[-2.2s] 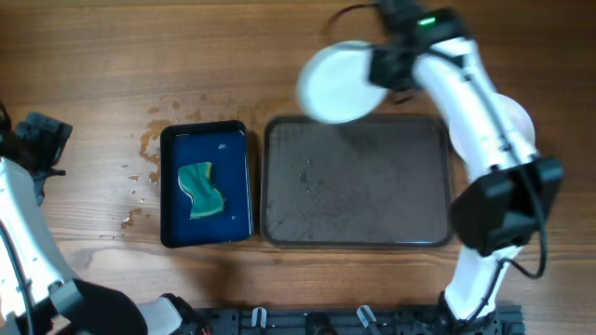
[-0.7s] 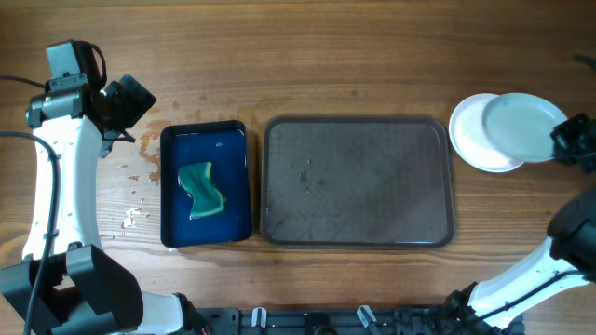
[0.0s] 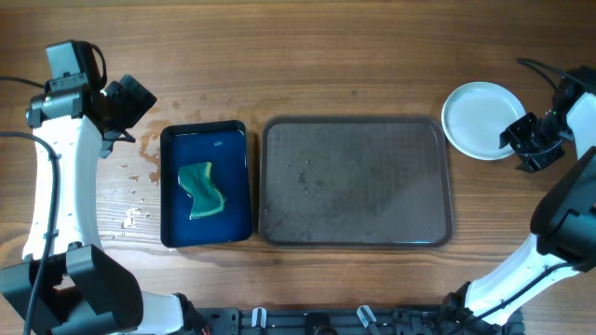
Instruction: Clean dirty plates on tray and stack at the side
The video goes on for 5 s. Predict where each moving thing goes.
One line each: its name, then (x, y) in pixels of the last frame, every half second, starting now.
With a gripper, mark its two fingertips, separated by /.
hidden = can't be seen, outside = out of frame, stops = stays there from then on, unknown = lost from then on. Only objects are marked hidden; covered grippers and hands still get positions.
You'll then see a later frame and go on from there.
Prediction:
robot's left gripper: (113, 136)/(146, 100) (130, 139)/(160, 113) (193, 122)/(243, 114) (98, 223)/(159, 204) (90, 247)/(152, 228) (87, 228)/(155, 218) (87, 236)/(155, 227) (71, 183)/(139, 170) (46, 146)/(112, 148) (109, 164)/(165, 169) (125, 164)/(177, 170)
robot's right gripper: (502, 148)/(517, 166) (528, 75)/(569, 111) (511, 75)/(572, 98) (544, 152)/outside (530, 176)/outside (527, 181)/outside stops

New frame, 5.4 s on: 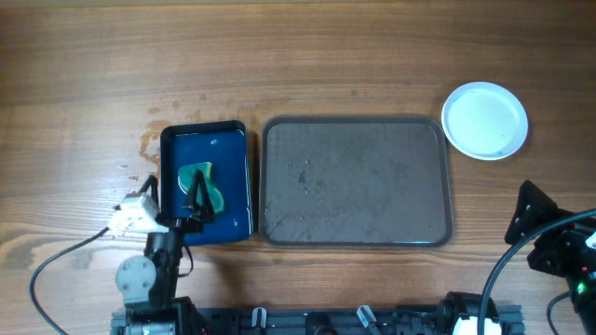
robot's right gripper: (527, 181)/outside (527, 181)/outside (527, 181)/outside (528, 181)/outside (539, 171)/outside (467, 163)/(516, 166) (456, 161)/(493, 163) (443, 167)/(482, 173) stops

